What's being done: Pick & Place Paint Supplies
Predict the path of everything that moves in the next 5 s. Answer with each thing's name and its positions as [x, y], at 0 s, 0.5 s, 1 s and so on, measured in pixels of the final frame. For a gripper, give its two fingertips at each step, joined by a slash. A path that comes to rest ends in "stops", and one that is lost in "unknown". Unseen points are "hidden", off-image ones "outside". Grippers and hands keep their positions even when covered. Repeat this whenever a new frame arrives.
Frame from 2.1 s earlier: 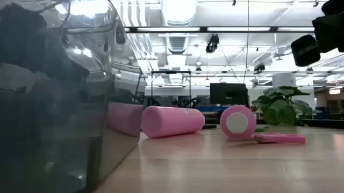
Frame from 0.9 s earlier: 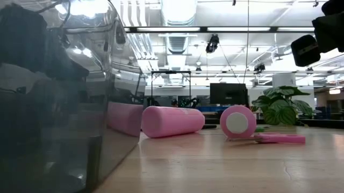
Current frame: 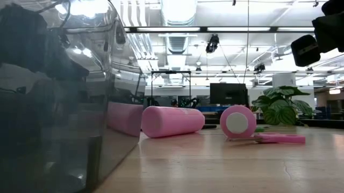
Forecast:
robot's left gripper: [90, 71]/[90, 71] [90, 71]/[90, 71] [90, 71]/[90, 71] [95, 51]/[95, 51] [81, 42]/[81, 42] [82, 62]/[82, 62] [82, 77]/[82, 77] [68, 82]/[75, 78] [61, 105]/[75, 98] [75, 102]/[86, 98] [84, 104]/[95, 101]
robot's right gripper: [316, 24]/[315, 24] [316, 24]/[315, 24] [297, 32]/[296, 32] stops

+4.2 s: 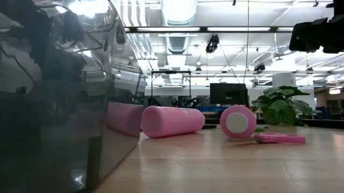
pink paint bottle: [90, 120] [90, 120] [90, 120] [90, 120] [90, 120] [90, 113] [88, 77] [76, 46] [70, 46] [70, 59] [70, 72]
robot's left gripper: [68, 108]/[79, 104] [77, 102]/[88, 98] [85, 110]/[95, 107] [84, 118]/[96, 116] [86, 121]/[94, 120] [88, 108]/[97, 105] [87, 73]/[98, 65] [62, 41]/[78, 30] [61, 11]/outside outside [73, 76]/[115, 62]

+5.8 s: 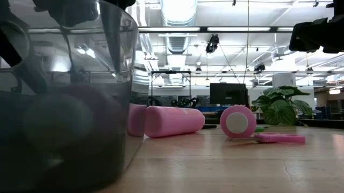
pink paint bottle: [173, 121] [173, 121] [173, 121] [173, 121] [173, 121] [174, 121] [175, 121] [175, 120] [159, 88] [112, 39] [76, 30]
robot's left gripper: [62, 85]/[133, 63] [60, 45]/[128, 23] [127, 10]/outside [159, 34]/[180, 18] [172, 77]/[196, 65] [175, 108]/[200, 102] [167, 126]/[194, 121] [174, 124]/[189, 121] [163, 100]/[178, 95] [108, 41]/[127, 36] [50, 21]/[88, 17]

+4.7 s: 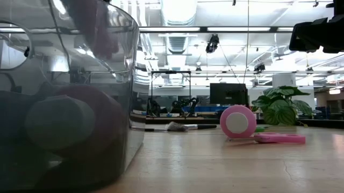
pink paint bottle: [75, 121] [76, 121] [76, 121] [78, 121] [84, 121] [91, 121] [98, 121] stops
pink paint bottle: [89, 21] [67, 36] [46, 51] [46, 53] [42, 72] [38, 95] [33, 118] [32, 122] stops
pink paint bottle: [238, 122] [238, 122] [238, 122] [238, 122] [238, 122] [238, 122] [238, 122] [238, 122] [238, 122] [237, 122] [224, 122]
robot's left gripper: [79, 24]/[105, 20] [52, 42]/[92, 36] [61, 79]/[98, 71] [59, 80]/[104, 70] [53, 77]/[114, 62] [95, 30]/[141, 11] [175, 50]/[202, 30] [213, 67]/[239, 44] [238, 85]/[266, 66] [232, 102]/[261, 86] [189, 107]/[218, 97]

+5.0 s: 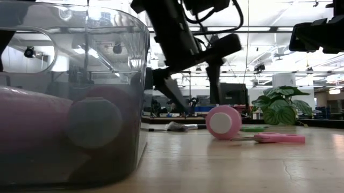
pink paint bottle: [224, 122] [253, 122] [249, 122] [242, 122] [220, 121] [220, 121] [219, 121] [219, 121] [217, 121] [216, 121] [211, 94]
pink scissors: [270, 138] [278, 139] [283, 141] [286, 141] [283, 141] stops
robot's left gripper: [189, 107]/[218, 97] [199, 84]/[227, 69] [253, 76]/[280, 50] [262, 102]/[292, 76] [208, 114]/[240, 99] [206, 89]/[234, 73] [229, 76]/[244, 66] [218, 97]/[216, 92] [212, 114]/[208, 115] [210, 119]/[208, 120] [210, 119]/[210, 119]

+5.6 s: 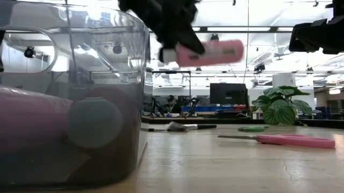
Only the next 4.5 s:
pink paint bottle: [99, 121] [99, 121] [98, 121] [90, 121] [96, 121] [101, 121] [105, 121] stops
pink paint bottle: [204, 53] [142, 41] [83, 31] [75, 56] [73, 64] [71, 72] [69, 78] stops
robot's left gripper: [195, 56]/[200, 46] [128, 29]/[144, 15] [76, 35]/[110, 21] [69, 64]/[106, 52] [72, 68]/[114, 54] [66, 69]/[128, 47] [93, 32]/[137, 5] [80, 31]/[118, 21] [91, 41]/[119, 38] [91, 55]/[118, 54]

